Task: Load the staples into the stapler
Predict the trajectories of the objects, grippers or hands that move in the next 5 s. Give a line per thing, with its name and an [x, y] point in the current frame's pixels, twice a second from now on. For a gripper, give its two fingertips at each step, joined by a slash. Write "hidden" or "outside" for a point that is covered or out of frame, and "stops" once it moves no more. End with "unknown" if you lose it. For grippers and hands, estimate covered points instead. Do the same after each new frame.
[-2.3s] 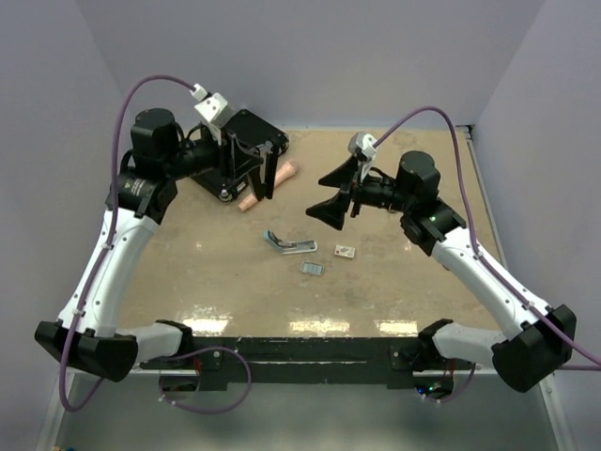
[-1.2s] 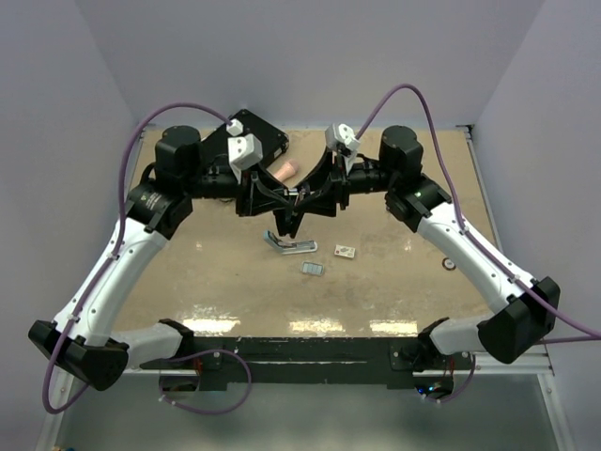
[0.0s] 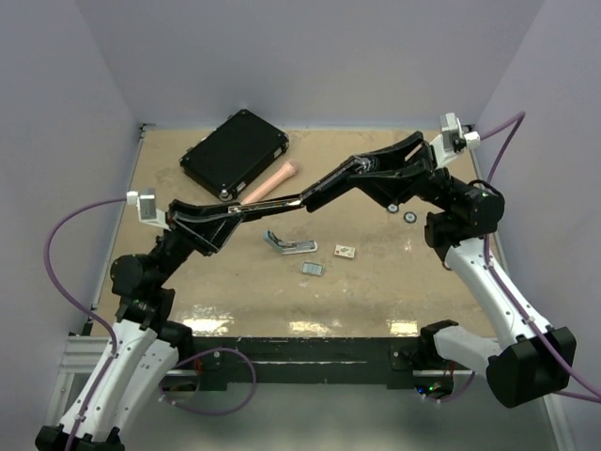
black stapler: [299, 195] [317, 201] [356, 210] [360, 213] [361, 213] [361, 213] [341, 212] [322, 217] [294, 217] [257, 211] [244, 213]
robot's left gripper: [237, 202]/[241, 208] [232, 207]/[244, 212] [266, 185]/[283, 209] [334, 183]/[347, 217] [361, 190]/[367, 219] [370, 204]/[372, 212] [356, 205]/[358, 211] [337, 210]/[340, 216] [298, 203]/[303, 208] [258, 200]/[263, 206] [251, 206]/[255, 211]
robot's right gripper: [352, 173]/[352, 157] [367, 171]/[367, 151] [359, 166]/[360, 149] [356, 169]/[358, 153] [355, 170]/[358, 155] [354, 169]/[358, 155] [353, 170]/[359, 158] [351, 182]/[356, 170] [344, 203]/[354, 180] [342, 205]/[355, 183] [340, 209]/[353, 188]

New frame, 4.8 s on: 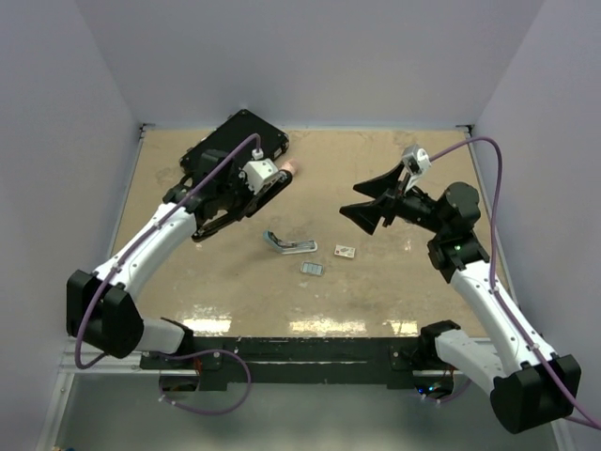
black stapler: [244, 209] [246, 222] [247, 229] stops
robot's left gripper: [251, 201]/[255, 206] [254, 221]/[257, 226] [253, 227]/[256, 232] [255, 229]/[258, 234] [254, 221]/[260, 232] [246, 204]/[259, 225] [219, 166]/[244, 182] [194, 201]/[229, 205] [173, 214]/[211, 215] [176, 212]/[213, 215] [180, 212]/[216, 216]
robot's right gripper: [341, 208]/[354, 186] [340, 210]/[353, 190] [340, 211]/[353, 191] [340, 212]/[353, 191] [340, 213]/[353, 192] [339, 214]/[353, 193] [336, 206]/[355, 189] [302, 225]/[321, 214] [294, 241]/[311, 232] [294, 252]/[310, 243] [297, 257]/[315, 247]

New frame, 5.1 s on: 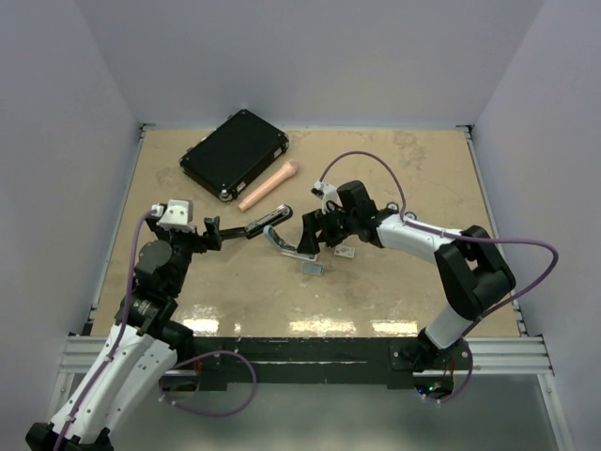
robot's right gripper: [298, 250]/[317, 240] [302, 268]/[322, 258] [288, 300]/[307, 288] [282, 267]/[306, 254] [302, 267]/[310, 264] [306, 271]/[311, 269] [310, 273]/[314, 271] [311, 272]/[315, 270] [309, 274]/[315, 270] [312, 271]/[315, 269] [312, 262]/[315, 260]

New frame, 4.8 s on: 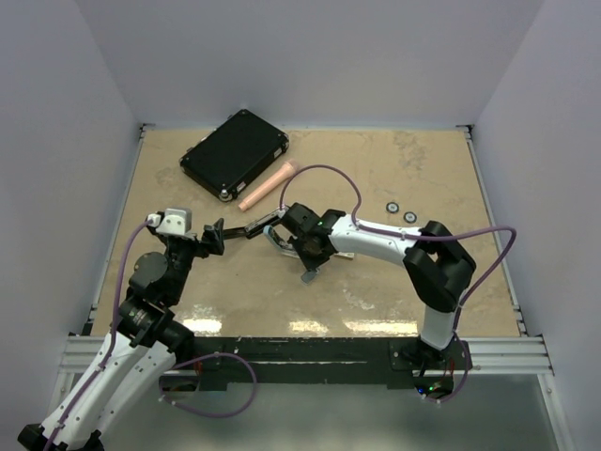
robot's left gripper: [185, 212]/[221, 218] [197, 213]/[232, 222] [246, 219]/[270, 233] [272, 201]/[289, 206] [292, 206]/[297, 206] [296, 204]/[296, 206] [278, 205]/[291, 206] [221, 205]/[250, 210] [201, 220]/[232, 223] [191, 216]/[223, 217] [191, 216]/[223, 218]
robot's right gripper: [311, 267]/[314, 266] [309, 256]/[312, 254] [295, 230]/[298, 228] [292, 224]/[295, 219] [294, 213]/[296, 207] [291, 212]/[294, 205] [297, 219]/[302, 208] [310, 255]/[323, 239] [309, 257]/[313, 242] [307, 271]/[307, 263] [308, 276]/[309, 269]

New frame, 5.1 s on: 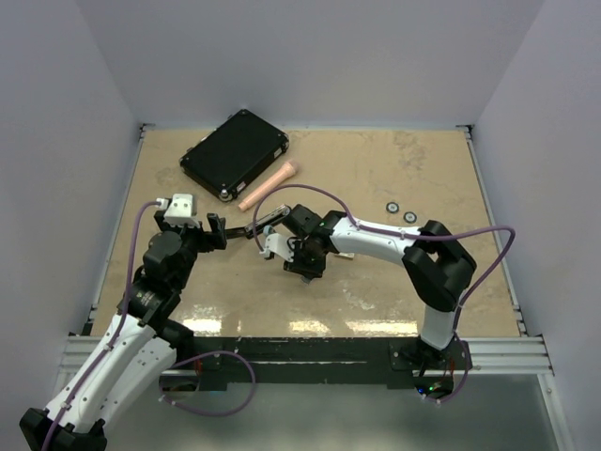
robot's left gripper: [191, 216]/[223, 218] [191, 216]/[223, 218] [197, 216]/[228, 220] [237, 219]/[262, 231] [260, 219]/[277, 235] [266, 217]/[279, 220] [273, 220]/[278, 210] [278, 217]/[280, 210] [279, 216]/[279, 211] [278, 215]/[279, 211] [268, 216]/[274, 215]
robot's right gripper: [309, 277]/[309, 270] [310, 276]/[310, 274] [302, 270]/[302, 269] [289, 243]/[289, 243] [282, 237]/[282, 236] [282, 234]/[282, 234] [276, 224]/[276, 224] [273, 220]/[273, 220] [272, 218]/[272, 218] [270, 225]/[274, 215] [301, 227]/[317, 207]

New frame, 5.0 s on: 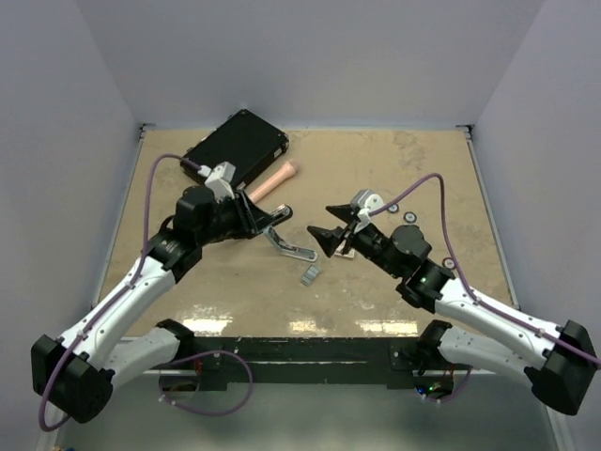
robot's left gripper: [267, 220]/[274, 219] [276, 282]/[285, 285] [281, 295]/[289, 300] [286, 293]/[297, 299] [284, 292]/[298, 300] [282, 290]/[293, 295] [276, 296]/[286, 297] [281, 307]/[290, 304] [281, 303]/[287, 300] [284, 302]/[286, 300] [286, 301]/[286, 301]
robot's right gripper: [308, 226]/[325, 207] [327, 226]/[348, 212] [326, 228]/[347, 214] [329, 228]/[350, 215] [328, 229]/[349, 216] [328, 236]/[348, 223] [323, 240]/[343, 230] [326, 251]/[345, 239] [331, 255]/[349, 242] [331, 256]/[349, 242] [330, 259]/[347, 245]

